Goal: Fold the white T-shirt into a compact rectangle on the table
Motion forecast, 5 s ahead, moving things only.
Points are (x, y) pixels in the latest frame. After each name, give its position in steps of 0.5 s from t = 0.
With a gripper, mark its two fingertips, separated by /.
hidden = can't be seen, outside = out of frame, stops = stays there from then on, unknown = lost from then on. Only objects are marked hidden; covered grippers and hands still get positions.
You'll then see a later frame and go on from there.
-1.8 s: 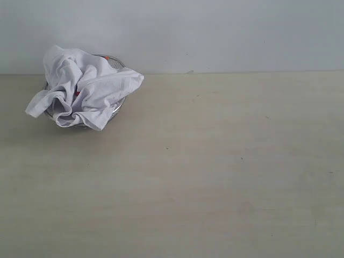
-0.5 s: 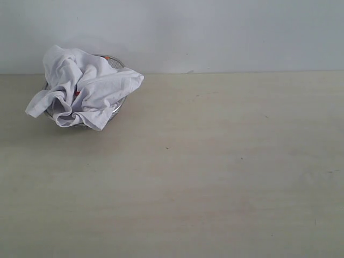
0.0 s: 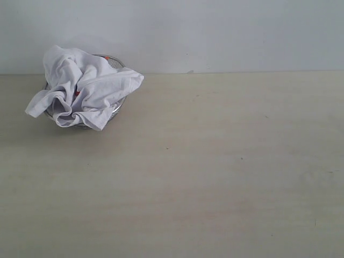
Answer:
white T-shirt: (84, 88) (84, 88) (84, 89) (84, 81) (84, 74) (82, 66) (78, 58) (74, 49) (69, 47) (63, 46) (59, 46)
robot's left gripper: outside (16, 45)/(43, 40) (54, 61)/(79, 56) (59, 78)/(85, 73) (72, 58)/(75, 58) outside outside outside outside outside outside
robot's right gripper: outside outside outside outside outside outside outside outside outside (273, 19)/(274, 20) (201, 52)/(202, 53)

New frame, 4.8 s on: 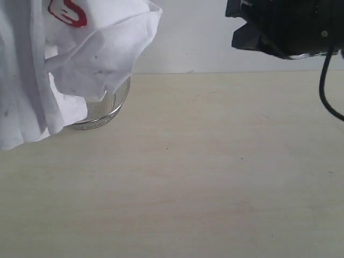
white T-shirt: (59, 46) (58, 47) (58, 49) (66, 54) (74, 59) (90, 64) (147, 76) (186, 87) (191, 105) (209, 109) (211, 121)
robot's left gripper: outside outside outside outside outside outside outside outside outside (140, 3)/(143, 2) (146, 41)/(148, 42)
robot's right gripper: (232, 38)/(233, 38) (188, 37)/(189, 37) (186, 43)/(207, 49) (163, 28)/(199, 37) (152, 31)/(174, 44) (170, 33)/(171, 33) outside outside outside outside (316, 6)/(316, 6)

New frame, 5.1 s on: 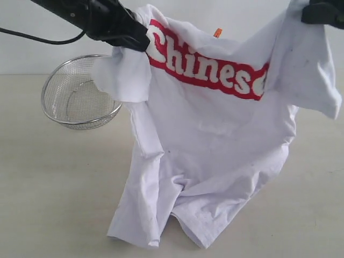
white T-shirt: (211, 124) (200, 137) (190, 149) (190, 149) (190, 149) (190, 149) (190, 149) (191, 150) (195, 152) (201, 156) (207, 160)
robot's left gripper: (144, 44)/(146, 45) (142, 57)/(144, 58) (135, 28)/(157, 40) (149, 64)/(150, 64) (154, 118)/(156, 119) (168, 121)/(169, 121) (153, 171)/(155, 171) (146, 155)/(148, 155) (135, 133)/(137, 134) (133, 135)/(135, 136) (129, 145)/(131, 146)
robot's right gripper: (302, 15)/(303, 15) (263, 41)/(269, 43) (254, 37)/(271, 42) (233, 78)/(250, 78) (228, 113)/(228, 113) (205, 212)/(206, 212) (208, 231)/(209, 231) (226, 237)/(227, 237) (260, 236)/(260, 236) (298, 227)/(298, 227) (315, 228)/(316, 228)

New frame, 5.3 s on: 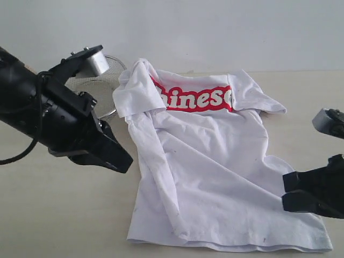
white T-shirt: (208, 161) (208, 161) (208, 161) (208, 161) (208, 161) (208, 161) (208, 161) (204, 162) (201, 163) (199, 164) (197, 165)
robot's left gripper: (130, 165)/(132, 166) (148, 208)/(150, 208) (164, 200)/(171, 202) (154, 217)/(175, 213) (162, 214)/(183, 206) (167, 211)/(187, 202) (178, 208)/(180, 208) (107, 219)/(109, 220) (82, 214)/(85, 215) (122, 216)/(124, 217) (111, 226)/(113, 227)
robot's right gripper: (286, 204)/(286, 205) (264, 201)/(265, 202) (256, 201)/(270, 202) stops

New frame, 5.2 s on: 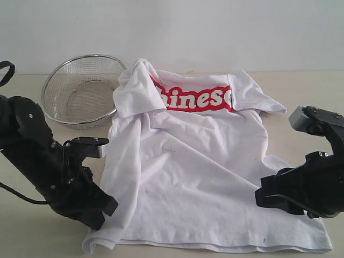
white T-shirt: (196, 165) (191, 168) (190, 168) (190, 168) (190, 169) (189, 171) (188, 174) stops
wire mesh basket: (85, 92) (85, 92) (85, 92) (85, 92) (85, 92) (84, 92) (83, 92) (83, 92) (83, 92) (76, 91) (56, 91)
robot's left gripper: (100, 226)/(102, 227) (69, 222)/(71, 223) (85, 198)/(87, 199) (93, 215)/(95, 216) (92, 221)/(94, 222) (71, 243)/(73, 244) (25, 146)/(28, 146) (16, 79)/(40, 75) (37, 84)/(58, 82) (47, 91)/(50, 91) (15, 90)/(18, 90)
robot's right gripper: (254, 199)/(270, 199) (255, 197)/(271, 198) (285, 211)/(286, 211) (290, 233)/(291, 233) (290, 242)/(291, 242) (302, 254)/(303, 254) (304, 225)/(305, 225) (293, 218)/(294, 218) stops

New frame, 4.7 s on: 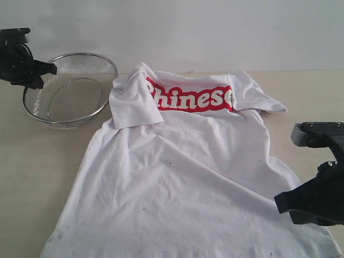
wire mesh basket: (70, 90) (47, 91) stops
robot's left gripper: (37, 88)/(40, 88) (13, 90)/(21, 89) (6, 70)/(25, 67) (68, 41)/(70, 40) (126, 121)/(128, 121) (109, 129)/(111, 129) (93, 189)/(95, 189) (98, 197)/(100, 197) (97, 208)/(99, 207) (88, 221)/(90, 221) (78, 239)/(80, 239)
robot's right gripper: (292, 217)/(293, 217) (292, 216)/(293, 216) (288, 196)/(289, 196) (277, 86)/(278, 86) (258, 107)/(259, 107) (253, 163)/(254, 164) (273, 228)/(274, 228) (276, 225)/(277, 225) (277, 231)/(278, 231) (277, 238)/(278, 238) (278, 248)/(279, 248)

